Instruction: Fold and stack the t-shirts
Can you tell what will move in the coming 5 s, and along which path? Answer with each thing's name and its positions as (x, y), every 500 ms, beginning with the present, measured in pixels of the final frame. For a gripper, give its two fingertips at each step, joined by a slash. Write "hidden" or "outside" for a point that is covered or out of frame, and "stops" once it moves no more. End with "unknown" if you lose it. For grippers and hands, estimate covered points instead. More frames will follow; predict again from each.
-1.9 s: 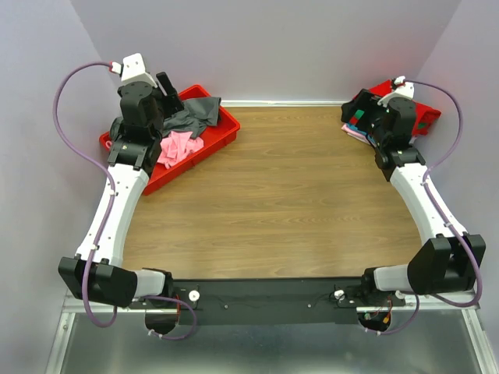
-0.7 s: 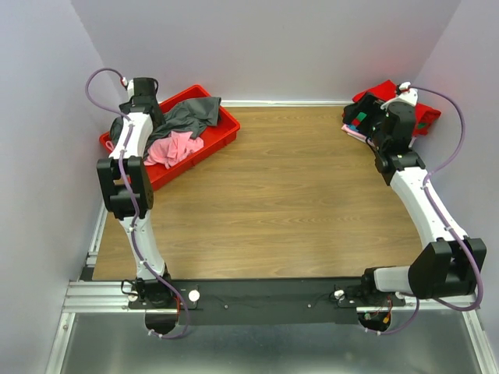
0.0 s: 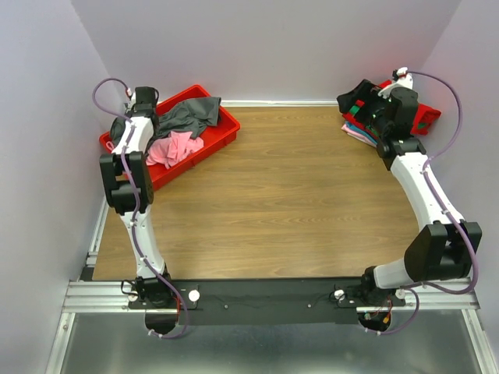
dark gray t-shirt: (170, 120) (179, 115) (222, 98) (266, 115) (263, 183) (264, 178) (264, 178) (264, 178) (263, 178) (265, 173) (286, 160)
robot's left gripper: (145, 138)/(145, 138) (179, 84)/(179, 84) (226, 39)/(226, 39) (241, 33)/(241, 33) (256, 136)/(275, 141) (229, 176)/(249, 180) (227, 190)/(245, 194) (228, 194)/(243, 198) (232, 194)/(240, 196) (238, 170)/(238, 170) (249, 119)/(251, 120)
robot's right gripper: (339, 97)/(360, 106) (332, 95)/(352, 102) (339, 105)/(360, 113) (351, 106)/(373, 116) (337, 132)/(359, 137) (301, 154)/(321, 156) (290, 153)/(307, 154) (289, 157)/(302, 157) (293, 157)/(294, 157) (305, 164)/(305, 164) (342, 190)/(342, 190)

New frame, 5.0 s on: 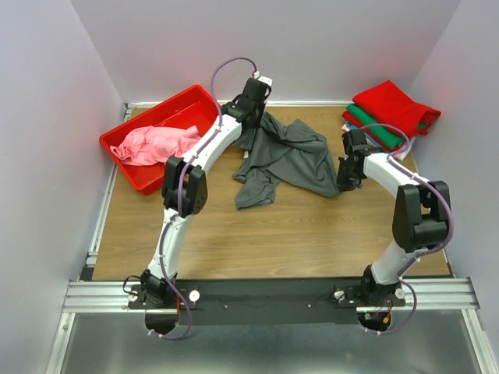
dark gray t-shirt: (286, 160) (289, 164) (290, 164) (290, 165) (290, 159) (290, 154) (290, 154) (291, 179) (288, 169) (276, 117) (289, 151)
robot's left gripper: (249, 119)/(251, 120) (226, 145)/(244, 151) (229, 200)/(242, 204) (231, 203)/(242, 205) (236, 202)/(236, 202) (215, 139)/(215, 139) (187, 111)/(187, 111) (169, 91)/(169, 91) (220, 76)/(220, 76) (207, 62)/(207, 62) (148, 89)/(148, 89)
robot's right gripper: (342, 190)/(342, 190) (359, 190)/(359, 190) (356, 189)/(356, 189) (353, 190)/(353, 190) (352, 190)/(352, 190) (361, 160)/(361, 160) (397, 112)/(397, 112) (423, 110)/(423, 110) (384, 107)/(384, 107) (399, 81)/(399, 81) (436, 110)/(436, 110)

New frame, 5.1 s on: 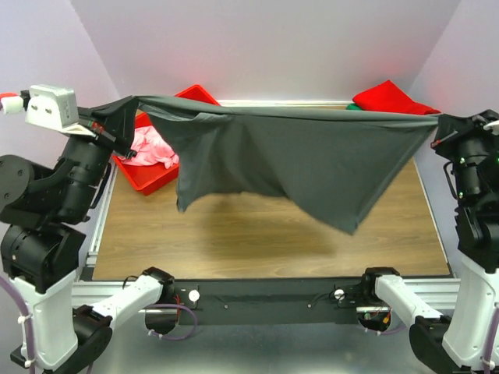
dark gray t-shirt: (292, 158) (295, 208) (300, 190) (301, 182) (301, 182) (301, 182) (302, 182) (309, 178) (318, 178) stops
robot's left gripper: (136, 94)/(136, 94) (218, 100)/(218, 100) (251, 93)/(273, 99) (224, 149)/(248, 154) (215, 192)/(236, 194) (216, 201)/(234, 202) (231, 196)/(231, 196) (245, 159)/(245, 159) (262, 143)/(262, 143) (253, 149)/(271, 152) (245, 180)/(260, 182)
robot's right gripper: (446, 114)/(446, 114) (400, 143)/(400, 143) (371, 132)/(394, 143) (352, 159)/(374, 169) (337, 192)/(358, 202) (337, 195)/(357, 206) (337, 197)/(357, 208) (337, 194)/(357, 205) (339, 198)/(360, 209) (345, 194)/(367, 204) (345, 193)/(367, 204)

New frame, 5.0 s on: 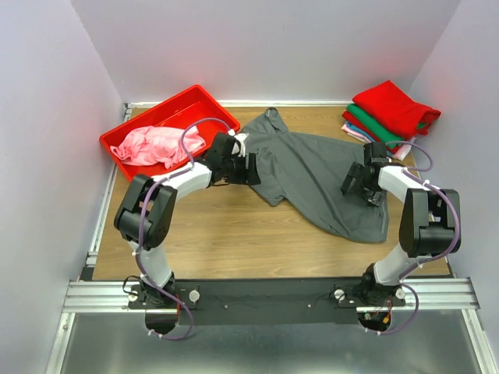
dark gray t-shirt: (320, 177) (320, 177) (319, 176) (318, 177) (317, 177) (317, 177) (317, 177) (316, 177) (310, 170) (307, 166) (307, 167)
robot's left gripper: (246, 180)/(260, 182) (257, 183)/(258, 183) (252, 176)/(252, 176) (256, 175)/(256, 175) (237, 176)/(252, 177) (239, 185)/(249, 185) (242, 184)/(251, 184) (244, 188)/(244, 188) (223, 174)/(223, 174) (219, 173)/(219, 173) (221, 170)/(221, 170)
robot's right gripper: (345, 193)/(367, 204) (345, 193)/(367, 204) (345, 193)/(367, 204) (345, 193)/(367, 204) (344, 193)/(366, 204) (344, 193)/(365, 203) (343, 193)/(365, 203) (344, 192)/(366, 203) (342, 190)/(363, 200) (338, 173)/(358, 183) (344, 200)/(365, 213)

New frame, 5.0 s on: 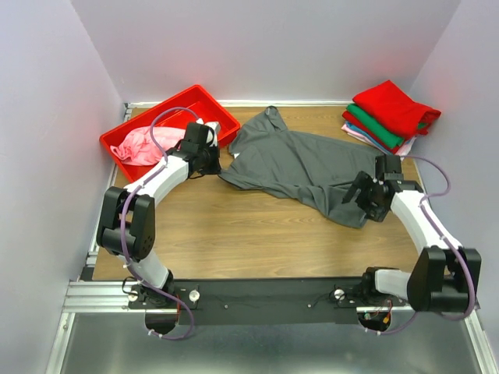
dark gray t-shirt: (307, 167) (307, 167) (307, 167) (305, 166) (300, 164) (296, 162) (298, 150) (286, 139) (275, 135) (282, 108) (285, 155)
robot's left gripper: (221, 170)/(221, 170) (221, 171)/(221, 171) (220, 172)/(220, 172) (219, 175)/(219, 175) (209, 167)/(209, 167) (202, 150)/(202, 150) (195, 74)/(195, 74) (184, 49)/(184, 49) (211, 34)/(211, 34) (209, 24)/(209, 24) (213, 155)/(213, 155)
robot's right gripper: (344, 202)/(364, 215) (346, 211)/(363, 225) (349, 220)/(362, 230) (357, 224)/(357, 224) (364, 200)/(364, 200) (379, 193)/(379, 193) (401, 135)/(401, 135) (422, 101)/(422, 101) (397, 80)/(397, 80) (411, 57)/(411, 57) (383, 171)/(383, 171)

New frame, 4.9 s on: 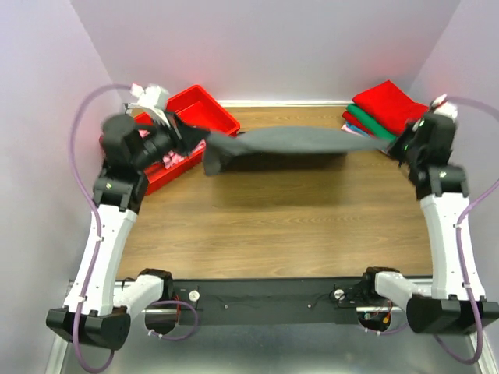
dark gray t-shirt: (286, 146) (284, 185) (286, 199) (287, 198) (289, 194) stops
robot's left gripper: (210, 128)/(210, 128) (213, 212)/(213, 212) (215, 219)/(215, 219) (226, 188)/(226, 188) (230, 173)/(230, 173) (232, 168)/(232, 168) (218, 160)/(237, 160) (198, 208)/(218, 206) (199, 215)/(214, 213) (209, 215)/(209, 215) (204, 205)/(204, 205)
robot's right gripper: (392, 144)/(392, 144) (376, 203)/(376, 203) (369, 220)/(369, 220) (371, 224)/(371, 224) (380, 217)/(380, 217) (379, 210)/(379, 210) (369, 186)/(387, 196) (355, 211)/(371, 222) (354, 216)/(370, 229) (356, 219)/(371, 232) (356, 219)/(373, 232)

